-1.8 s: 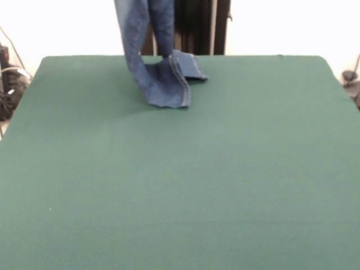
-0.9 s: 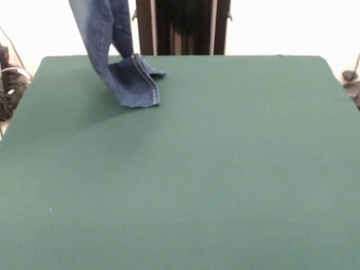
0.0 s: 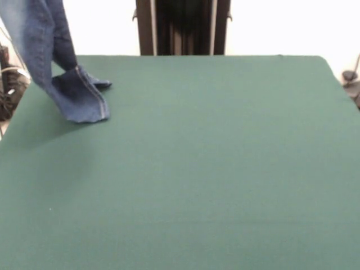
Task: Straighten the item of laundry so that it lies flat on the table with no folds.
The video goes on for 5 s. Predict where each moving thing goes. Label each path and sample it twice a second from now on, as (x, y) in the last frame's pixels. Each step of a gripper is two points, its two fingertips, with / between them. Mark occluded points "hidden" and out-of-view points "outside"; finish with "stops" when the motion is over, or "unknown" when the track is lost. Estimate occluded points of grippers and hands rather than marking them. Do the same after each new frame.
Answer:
blue denim jeans: (52, 57) (38, 65) (35, 70) (32, 72) (28, 79) (25, 82) (25, 82) (25, 86) (25, 87) (24, 79) (19, 79)

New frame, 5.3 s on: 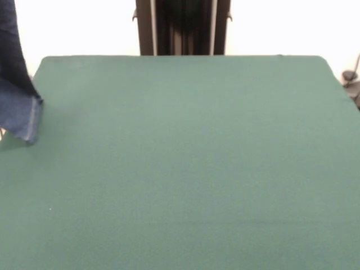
blue denim jeans: (15, 83) (10, 66) (46, 47) (59, 54) (52, 57) (51, 53) (44, 47) (23, 45) (18, 56) (8, 98) (12, 107)

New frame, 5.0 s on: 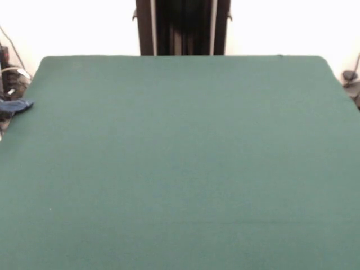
blue denim jeans: (12, 107) (8, 100) (4, 113) (4, 112) (3, 121) hidden hidden (3, 87) (4, 62) (6, 58) (9, 57)

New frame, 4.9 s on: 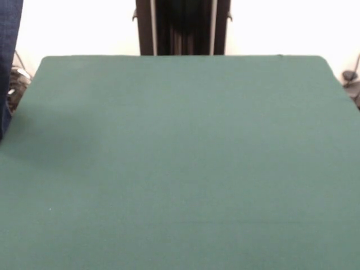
blue denim jeans: (8, 56) (11, 58) (15, 55) (21, 53) (27, 53) (35, 56) (45, 59) (58, 63) (73, 67) (90, 78) (99, 84)

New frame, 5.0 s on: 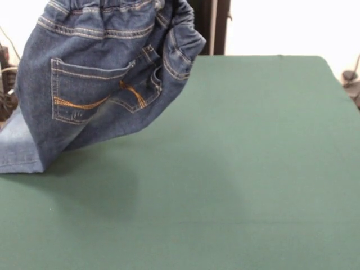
blue denim jeans: (99, 84) (115, 93) (130, 109) (143, 118) (155, 122) (158, 129) (155, 132) (155, 132) (155, 136) (155, 138) (156, 140)
black two-finger gripper: outside (184, 5)/(197, 6) (217, 25)/(231, 26) (252, 39)/(265, 39) (272, 52)/(285, 52) (277, 72)/(290, 73) (265, 83)/(278, 85) (266, 82)/(280, 86) (273, 101)/(287, 105) (277, 121)/(290, 126) (285, 136)/(298, 142)

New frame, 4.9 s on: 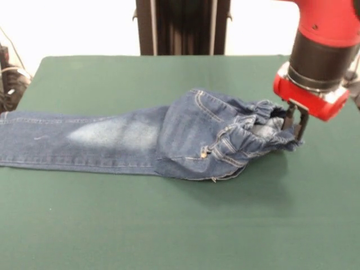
blue denim jeans: (155, 140) (157, 141) (159, 141) (162, 141) (163, 143) (166, 146) (168, 148) (170, 153) (173, 158) (174, 159) (176, 158)
black two-finger gripper: (285, 134)/(297, 140) (288, 143)/(300, 150) (292, 144)/(305, 153) (298, 137)/(310, 146) (298, 141)/(310, 151) (300, 147)/(312, 158) (301, 149)/(314, 160) (302, 161)/(314, 173) (305, 173)/(317, 185) (309, 172)/(322, 184) (315, 161)/(328, 173)

